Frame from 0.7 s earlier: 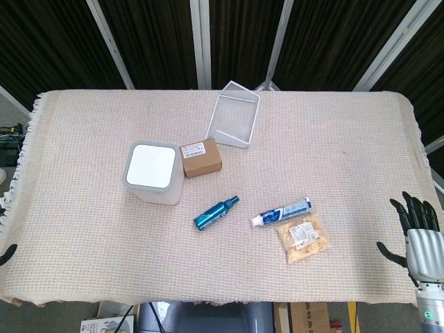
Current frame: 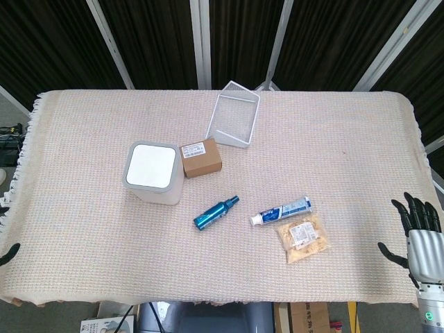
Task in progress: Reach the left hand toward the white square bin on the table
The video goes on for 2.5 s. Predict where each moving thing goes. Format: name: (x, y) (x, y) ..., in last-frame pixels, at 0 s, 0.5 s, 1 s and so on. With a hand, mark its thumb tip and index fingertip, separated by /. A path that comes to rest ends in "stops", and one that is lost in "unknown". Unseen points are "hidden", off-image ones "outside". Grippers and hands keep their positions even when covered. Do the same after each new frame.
left robot hand: (19, 244)/(8, 208) (28, 232)/(22, 198) (69, 198)/(82, 172) (110, 192)/(125, 170) (134, 195)/(149, 175) (137, 195)/(151, 174)

